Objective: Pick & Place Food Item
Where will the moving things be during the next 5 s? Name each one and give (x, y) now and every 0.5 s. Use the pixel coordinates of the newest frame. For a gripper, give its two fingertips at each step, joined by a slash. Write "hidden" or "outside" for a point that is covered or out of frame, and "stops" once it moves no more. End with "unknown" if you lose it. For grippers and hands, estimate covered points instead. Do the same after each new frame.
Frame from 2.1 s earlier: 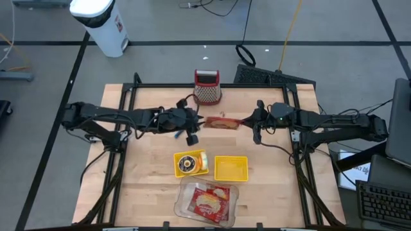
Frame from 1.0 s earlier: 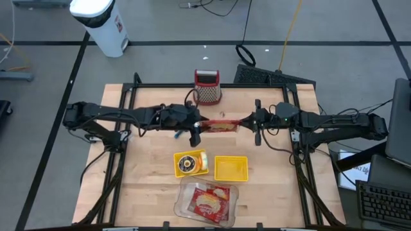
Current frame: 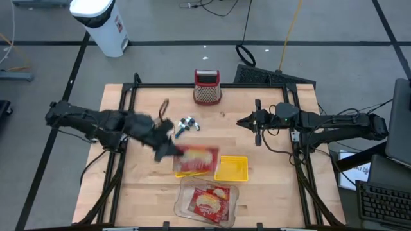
red popcorn packet: (196, 159) (203, 188) (206, 205) (206, 205) (207, 205) (207, 203) (204, 203) stops
robot's left gripper: (184, 154)/(184, 155) (190, 196)/(191, 196) (199, 205)/(199, 205) (196, 196)/(198, 198) (194, 194)/(199, 201) (196, 194)/(201, 202) (184, 189)/(193, 196) (191, 186)/(199, 193) (187, 143)/(186, 160) (184, 120)/(187, 130) (174, 116)/(181, 122)
robot's right gripper: (237, 123)/(237, 122) (237, 123)/(237, 122) (237, 121)/(237, 120) (237, 121)/(237, 120) (237, 122)/(237, 121) (237, 122)/(237, 121) (237, 122)/(237, 121) (237, 122)/(237, 121) (240, 123)/(240, 122) (242, 121)/(242, 120) (243, 114)/(244, 113)

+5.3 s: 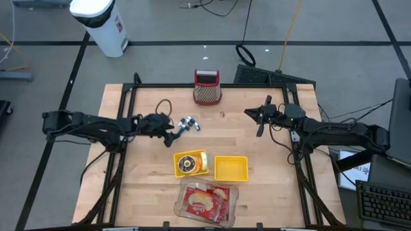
blue nail polish bottle: (179, 133) hidden hidden hidden hidden hidden hidden hidden hidden (198, 136) (207, 136)
robot's left gripper: (174, 128)/(180, 135) (173, 128)/(180, 136) (175, 128)/(180, 134) (184, 131)/(185, 133) (190, 135)/(191, 136) (187, 140)/(188, 143) (186, 150)/(188, 157) (191, 146)/(193, 154) (190, 144)/(191, 147) (197, 137)/(197, 139) (208, 137)/(209, 138)
robot's right gripper: (244, 110)/(245, 110) (246, 107)/(246, 107) (247, 109)/(247, 108) (246, 113)/(246, 111) (239, 121)/(241, 113) (239, 121)/(241, 113) (239, 121)/(241, 112) (239, 121)/(241, 113) (239, 121)/(241, 113) (227, 125)/(228, 116) (212, 138)/(211, 130)

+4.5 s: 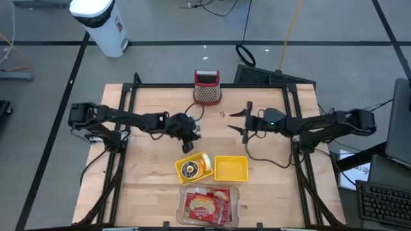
blue nail polish bottle: (198, 136) (207, 136) (209, 136) (209, 138) stops
robot's left gripper: (197, 137)/(197, 139) (208, 137)/(209, 138) (209, 137)/(209, 138) (209, 138)/(209, 139) (209, 141)/(209, 142) (209, 142)/(209, 143) (209, 142)/(209, 143) (209, 142)/(209, 144) (209, 142)/(209, 143) (209, 142)/(209, 143) (212, 134)/(212, 141)
robot's right gripper: (227, 125)/(228, 116) (212, 138)/(211, 130) (208, 141)/(207, 133) (208, 140)/(208, 137) (208, 141)/(208, 138) (209, 144)/(208, 138) (208, 143)/(208, 140) (208, 145)/(207, 140) (207, 146)/(206, 138) (207, 144)/(207, 141) (207, 144)/(207, 142)

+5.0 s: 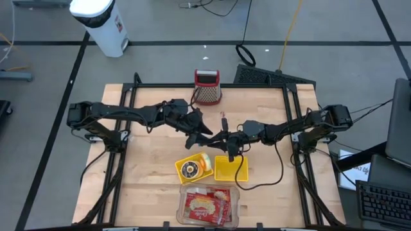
blue nail polish bottle: (209, 141) (216, 153) (229, 166) (232, 165) (240, 162) stops
white nail polish bottle: hidden hidden hidden hidden hidden hidden (182, 122) (182, 122) (182, 122) (184, 122) (194, 127)
robot's left gripper: (212, 134)/(212, 141) (208, 125)/(208, 133) (207, 121)/(208, 130) (207, 121)/(208, 129) (200, 117)/(204, 125) (192, 118)/(196, 126) (176, 116)/(181, 123) (176, 116)/(181, 123) (177, 119)/(182, 125) (180, 121)/(181, 123) (196, 129)/(197, 131)
robot's right gripper: (207, 144)/(207, 142) (219, 153)/(218, 150) (230, 166)/(228, 163) (231, 167)/(229, 163) (231, 162)/(228, 155) (231, 149)/(228, 142) (230, 146)/(228, 139) (230, 146)/(228, 139) (230, 146)/(228, 139) (229, 144)/(228, 137) (226, 138)/(225, 131)

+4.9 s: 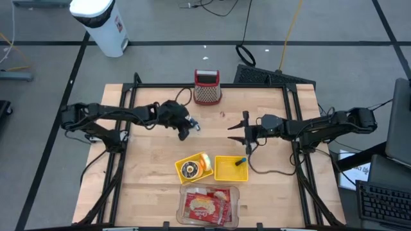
white nail polish bottle: (191, 124) (206, 138) (204, 140) (204, 144) (214, 151) (224, 158) (231, 163) (234, 165) (236, 168) stops
robot's left gripper: (192, 124)/(193, 126) (205, 138)/(205, 140) (204, 140)/(204, 143) (204, 143)/(204, 145) (202, 132)/(203, 136) (195, 120)/(197, 126) (194, 117)/(196, 124) (194, 117)/(196, 124) (191, 119)/(194, 125) (183, 124)/(188, 128) (184, 129)/(188, 133)
robot's right gripper: (227, 137)/(227, 130) (214, 145)/(213, 135) (203, 148)/(202, 140) (203, 145)/(202, 143) (204, 145)/(203, 142) (220, 152)/(219, 149) (230, 166)/(229, 164) (231, 169)/(229, 166) (228, 165)/(225, 157) (226, 152)/(224, 143) (226, 150)/(224, 142)

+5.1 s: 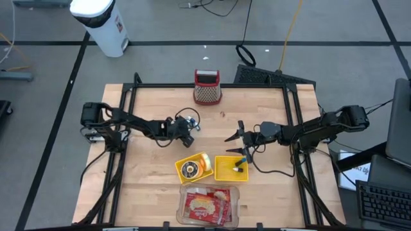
white nail polish bottle: (185, 126) (187, 132) (198, 141) (200, 145) (201, 146) (204, 148) (211, 153) (221, 159) (230, 164) stops
robot's left gripper: (184, 130)/(188, 134) (187, 134)/(188, 136) (202, 144)/(202, 145) (203, 144)/(204, 147) (204, 147)/(204, 149) (204, 147)/(204, 149) (202, 130)/(203, 136) (197, 121)/(200, 127) (196, 125)/(200, 130) (185, 122)/(191, 126) (186, 122)/(192, 124)
robot's right gripper: (226, 150)/(224, 142) (225, 147)/(224, 139) (224, 143)/(223, 134) (209, 148)/(208, 138) (201, 152)/(199, 144) (200, 151)/(200, 148) (208, 154)/(207, 151) (229, 170)/(227, 168) (229, 172)/(225, 165) (225, 160)/(221, 152) (223, 159)/(220, 151)

